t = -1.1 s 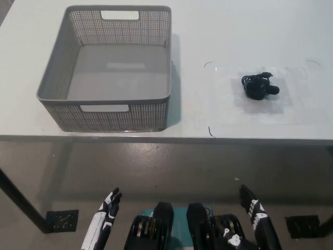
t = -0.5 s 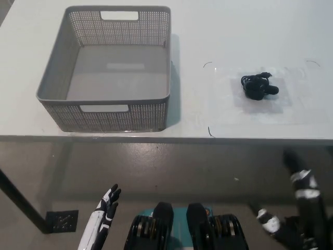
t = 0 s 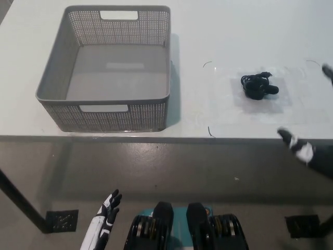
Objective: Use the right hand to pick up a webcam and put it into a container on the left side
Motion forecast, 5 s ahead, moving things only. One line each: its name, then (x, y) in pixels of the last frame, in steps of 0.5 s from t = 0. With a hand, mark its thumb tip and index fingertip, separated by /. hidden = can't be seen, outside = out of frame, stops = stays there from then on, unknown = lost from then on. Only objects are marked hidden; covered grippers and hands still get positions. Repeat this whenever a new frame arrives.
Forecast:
black webcam with coiled cable: (260, 86) (260, 86) (260, 86) (260, 86) (260, 86) (260, 86) (260, 86) (264, 85) (270, 78) hidden hidden
left robot hand: (118, 209)/(117, 190) (118, 220)/(118, 201) (118, 221)/(118, 202) (118, 223)/(118, 203) (121, 228)/(119, 206) (119, 227)/(120, 207) (120, 227)/(119, 205) (117, 222)/(118, 203) stops
right robot hand: (279, 130)/(324, 66) (261, 43)/(296, 0) (243, 25)/(271, 0) (239, 45)/(264, 12) (226, 74)/(245, 44) (229, 94)/(244, 67) (237, 96)/(248, 69) (249, 93)/(253, 68) (257, 85)/(262, 64) (259, 37)/(268, 28) outside

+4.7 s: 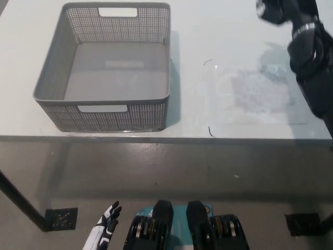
black webcam with coiled cable: hidden hidden (116, 14) (127, 48) (129, 85) (114, 95) (107, 96) stops
left robot hand: (117, 221)/(118, 202) (119, 220)/(120, 201) (121, 218)/(122, 199) (122, 216)/(124, 197) (125, 212)/(127, 194) (127, 211)/(129, 193) (127, 211)/(129, 193) (127, 211)/(128, 193) (120, 205)/(122, 187) (115, 198)/(117, 180) (113, 198)/(116, 180)
right robot hand: (259, 2)/(268, 0) outside (102, 15)/(106, 0) (114, 51)/(116, 34) (112, 76)/(121, 46) (109, 55)/(127, 17) outside (195, 25)/(239, 0) (238, 142)/(269, 79) (233, 207)/(254, 163) (230, 217)/(247, 181)

